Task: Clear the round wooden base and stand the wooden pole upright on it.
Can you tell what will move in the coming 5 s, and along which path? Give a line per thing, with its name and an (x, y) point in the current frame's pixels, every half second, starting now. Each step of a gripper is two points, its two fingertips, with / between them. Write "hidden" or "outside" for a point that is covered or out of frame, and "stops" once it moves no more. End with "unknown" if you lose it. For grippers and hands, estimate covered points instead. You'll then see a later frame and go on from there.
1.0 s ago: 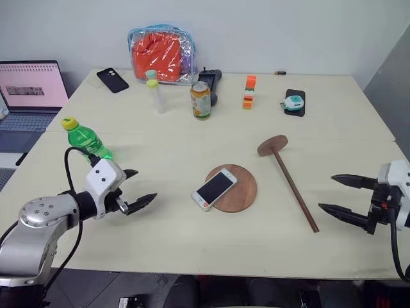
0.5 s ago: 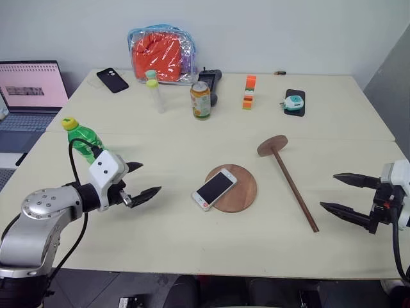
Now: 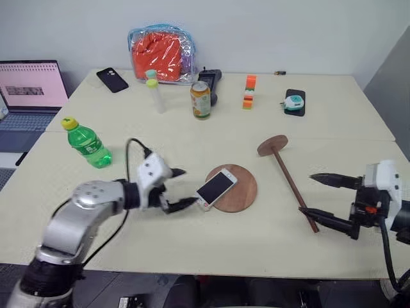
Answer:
white smartphone: (215, 189) (215, 189) (215, 189) (220, 191) (166, 167) (130, 182) (103, 184) (79, 187) stops
left gripper: (186, 172)/(199, 198) (208, 175)/(223, 195) (218, 178)/(234, 193) (218, 181)/(233, 194) (164, 155)/(181, 170) (124, 170)/(145, 182) (93, 173)/(118, 184) (73, 187)/(99, 199) (148, 169)/(162, 191) (223, 151)/(225, 183) (232, 166)/(232, 200)
right gripper: (309, 176)/(298, 208) (293, 184)/(281, 216) (287, 187)/(275, 219) (286, 187)/(274, 221) (267, 178)/(261, 216) (254, 176)/(253, 217) (245, 176)/(247, 219) (236, 178)/(242, 222) (266, 164)/(260, 197) (297, 151)/(278, 173) (288, 155)/(269, 167)

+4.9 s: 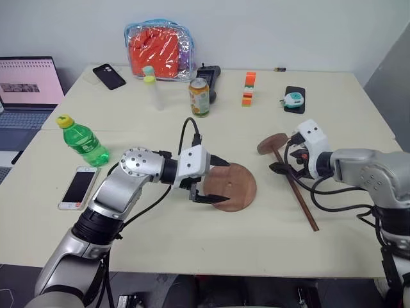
wooden pole with round top: (286, 173) (286, 173) (291, 171) (294, 151) (277, 90) (247, 109) (236, 127) (233, 132) stops
left gripper: (231, 165)/(231, 198) (236, 171)/(237, 205) (240, 175)/(241, 210) (230, 169)/(233, 204) (205, 162)/(209, 194) (198, 167)/(201, 198) (200, 169)/(202, 201) stops
right gripper: (288, 154)/(268, 166) (288, 159)/(272, 169) (288, 167)/(281, 174) (291, 151)/(285, 157) (266, 106)/(260, 111) (237, 118)/(231, 123) (228, 133)/(222, 138) (226, 137)/(220, 142) (225, 139)/(219, 144) (225, 140)/(220, 145) (230, 155)/(220, 162)

